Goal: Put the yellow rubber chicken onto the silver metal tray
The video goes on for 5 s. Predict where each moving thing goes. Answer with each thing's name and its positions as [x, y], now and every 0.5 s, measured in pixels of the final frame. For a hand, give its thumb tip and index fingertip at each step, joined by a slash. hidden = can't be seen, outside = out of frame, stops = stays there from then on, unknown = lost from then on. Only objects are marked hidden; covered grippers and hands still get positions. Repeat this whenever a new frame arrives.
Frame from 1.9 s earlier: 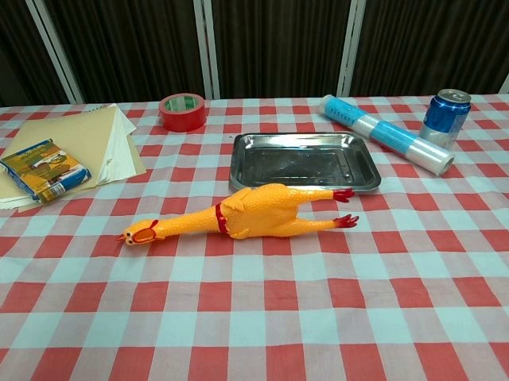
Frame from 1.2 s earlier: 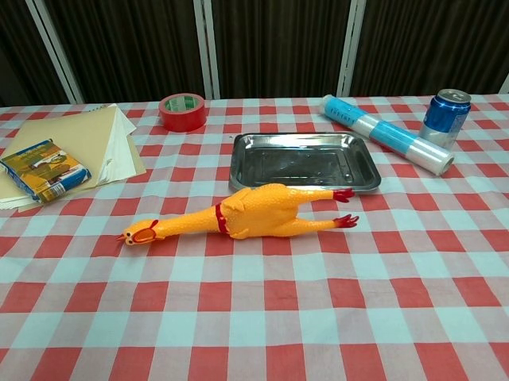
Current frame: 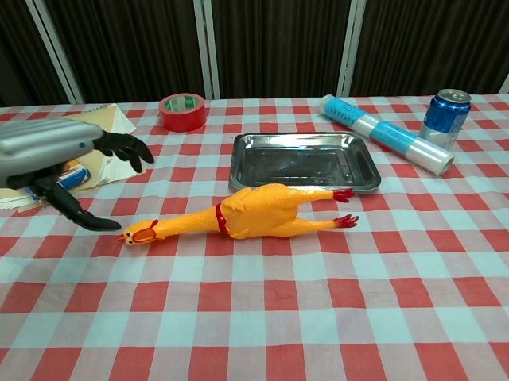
yellow rubber chicken: [247, 215] [247, 215] [247, 215] [246, 213] [242, 186] [309, 152] [358, 139] [378, 149] [403, 143] [425, 141] [424, 143]
left robot hand: [120, 226]/[152, 161] [178, 249]/[198, 193] [204, 244]/[207, 207] [203, 229]/[200, 210] [207, 196]/[202, 177] [249, 153]/[251, 129] [286, 132]/[293, 104] [315, 138]/[321, 110] [347, 135]/[349, 108] [371, 137]/[368, 108] [371, 141]/[369, 111]
right robot hand: outside outside outside outside outside outside outside [496, 168]/[422, 83] [469, 180]/[407, 91] [449, 178]/[397, 98] [445, 178]/[396, 112]

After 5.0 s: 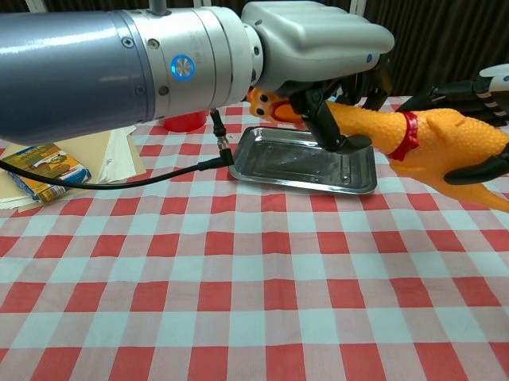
yellow rubber chicken: [424, 143] [420, 141] [417, 135] [408, 133] [415, 143] [417, 147] [417, 142] [413, 140] [414, 145] [421, 145] [423, 142]
left robot hand: [371, 141]/[369, 111] [367, 141]/[365, 111] [363, 137]/[361, 107] [358, 124]/[355, 96] [363, 136]/[360, 108] [365, 150]/[362, 121] [365, 143]/[362, 114] [362, 138]/[359, 109] [364, 142]/[361, 114] [371, 150]/[367, 120] [372, 149]/[368, 119]
right robot hand: [445, 178]/[396, 112] [437, 171]/[417, 111] [433, 163]/[415, 107] [453, 179]/[425, 103] [457, 180]/[433, 113] [453, 172]/[433, 113] [456, 168]/[435, 109] [461, 172]/[421, 107] [461, 174]/[423, 112] [457, 161]/[429, 112] [458, 156]/[429, 110]

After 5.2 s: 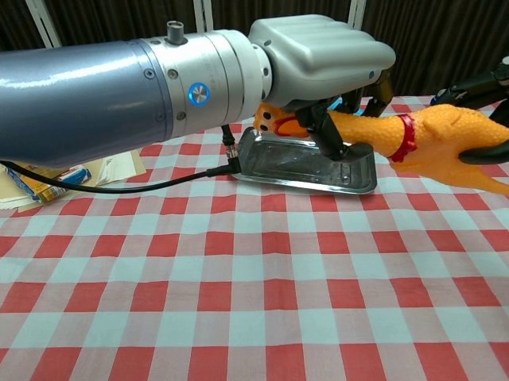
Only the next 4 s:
yellow rubber chicken: [422, 142] [409, 143] [372, 126] [318, 116] [311, 121] [319, 128] [313, 144] stops
left robot hand: [372, 148]/[367, 118] [361, 142]/[356, 114] [329, 129]/[323, 103] [282, 122]/[274, 100] [280, 128]/[270, 111] [291, 135]/[282, 118] [293, 165]/[289, 137] [296, 155]/[287, 102] [246, 121]/[245, 58]
right robot hand: [459, 156]/[429, 110] [466, 160]/[418, 94] [488, 153]/[437, 87] outside outside outside outside outside outside

